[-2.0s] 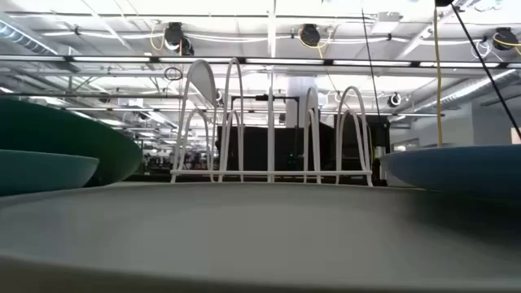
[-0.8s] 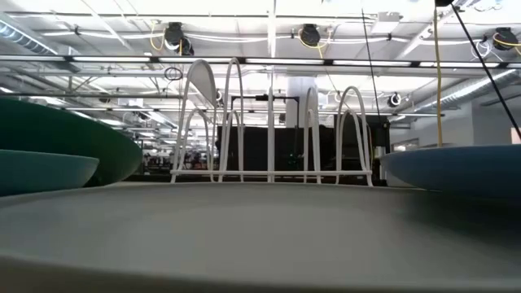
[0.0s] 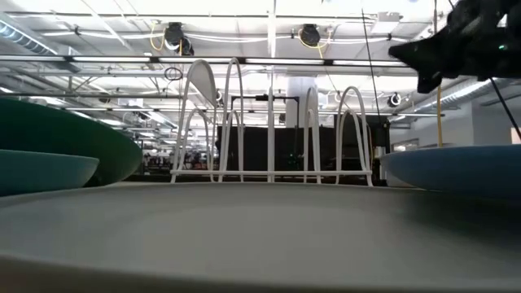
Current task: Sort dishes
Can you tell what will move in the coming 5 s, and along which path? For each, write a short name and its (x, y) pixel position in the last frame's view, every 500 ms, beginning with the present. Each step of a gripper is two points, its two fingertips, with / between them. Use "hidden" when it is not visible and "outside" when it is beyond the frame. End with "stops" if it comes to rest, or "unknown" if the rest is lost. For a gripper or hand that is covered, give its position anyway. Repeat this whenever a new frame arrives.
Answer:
blue plate: (488, 169) (488, 169) (488, 169) (488, 169) (488, 169) (488, 169) (485, 145) (468, 120) (459, 151) (454, 171) (454, 171)
grey plate: (256, 234) (256, 234) (256, 234) (256, 234) (256, 234) (256, 234) (256, 234) (247, 240) stops
teal dish: (24, 173) (24, 173) (24, 173) (24, 173) (24, 173) (24, 173) (24, 173) (15, 173) stops
robot's left gripper: outside (143, 14)/(143, 14) (134, 21)/(134, 21) outside outside (117, 32)/(113, 27) (127, 49)/(111, 33) (131, 52)/(117, 36) stops
robot's right gripper: (386, 53)/(386, 53) (389, 24)/(389, 25) (363, 31)/(363, 31) (357, 29)/(357, 30) (453, 125)/(440, 133) (457, 166)/(423, 166) (449, 196)/(416, 190) (414, 198)/(412, 197) (395, 180)/(395, 180) (386, 146)/(386, 146) (401, 145)/(380, 147)

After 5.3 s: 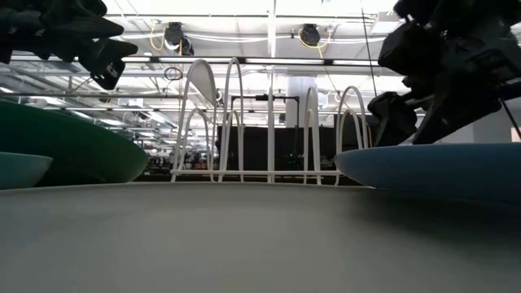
blue plate: (454, 171) (453, 159) hidden hidden (379, 110) (339, 67) (334, 33) (332, 14) (330, 11) (307, 16) (300, 22)
grey plate: (244, 241) (244, 241) (256, 171) (258, 171) (248, 241) stops
robot's left gripper: (136, 54)/(124, 39) (137, 54)/(125, 39) (137, 54)/(125, 39) (137, 54)/(125, 39) (141, 31)/(129, 14) outside outside outside outside outside outside
robot's right gripper: (411, 146)/(376, 153) (420, 190)/(391, 194) (397, 191)/(395, 192) (378, 168)/(378, 168) (352, 72)/(352, 72) (355, 25)/(355, 25) (355, 4)/(355, 4) outside outside outside outside

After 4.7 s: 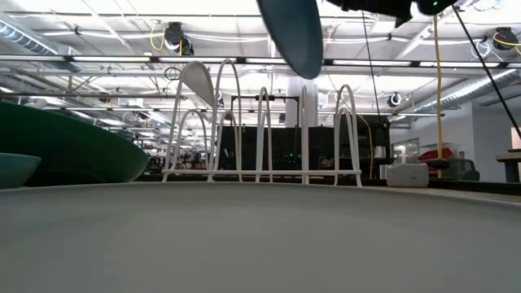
blue plate: (291, 20) (306, 23) (299, 23) (305, 23) (304, 24) (304, 24) (307, 24) (310, 26) (316, 28) (315, 34) (314, 56)
robot's right gripper: outside outside outside outside outside outside outside outside outside (313, 3)/(313, 3) (315, 23)/(315, 23)

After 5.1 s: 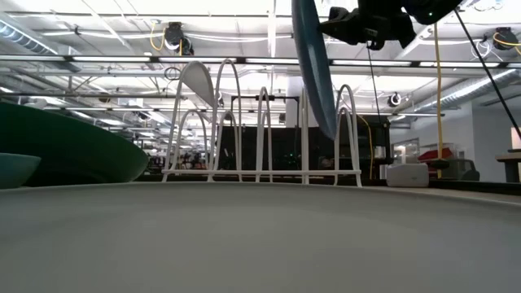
blue plate: (314, 60) (315, 85) (330, 115) (327, 116) (327, 116) (327, 116) (327, 116) (327, 116) (327, 116) (327, 116) hidden
grey plate: (248, 241) (248, 241) (248, 241) (248, 241) (248, 241) (248, 241) (248, 241) (248, 241) (248, 241) (247, 213) (256, 129)
robot's right gripper: (316, 27)/(316, 27) (317, 54)/(317, 54) (317, 61)/(314, 60) (311, 32)/(306, 30) outside outside (348, 19)/(324, 33) (355, 150)/(348, 158) (345, 199)/(345, 201) (331, 195)/(331, 195) (325, 187)/(325, 187)

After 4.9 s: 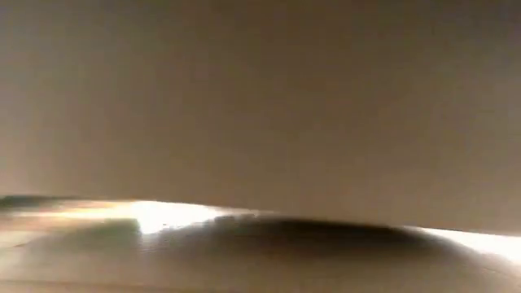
grey plate: (260, 110) (236, 208) (251, 119) (253, 23) (286, 4) (279, 16) (276, 35) (275, 58) (276, 85) (285, 112) (285, 117)
robot's left gripper: outside (208, 18)/outside outside outside outside outside outside outside outside outside outside
robot's right gripper: (327, 196)/(327, 196) (312, 133)/(312, 133) (299, 44)/(299, 44) outside outside outside (266, 4)/(266, 4) (261, 33)/(261, 33) (264, 36)/(262, 36) (269, 31)/(264, 30) outside

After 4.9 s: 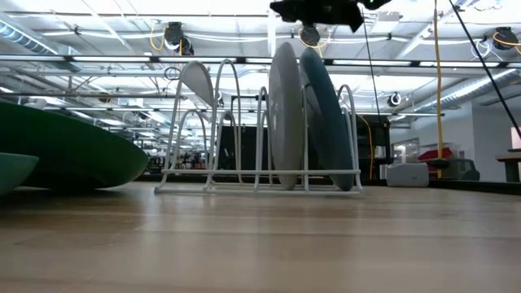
dark green plate: (53, 146) (53, 146) (53, 146) (53, 146) (53, 146) (53, 146) (53, 146) (48, 147) (45, 108) (77, 51) (191, 4)
teal dish: (7, 173) (7, 173) (7, 173) (7, 173) (7, 173) (7, 173) (7, 173) (9, 156) (9, 169) (9, 173) (9, 173)
robot's left gripper: outside outside outside outside (83, 51)/(71, 28) outside outside outside outside (20, 5)/(19, 5) outside
robot's right gripper: (276, 4)/(270, 4) outside outside (154, 31)/(145, 25) outside outside outside outside outside outside outside

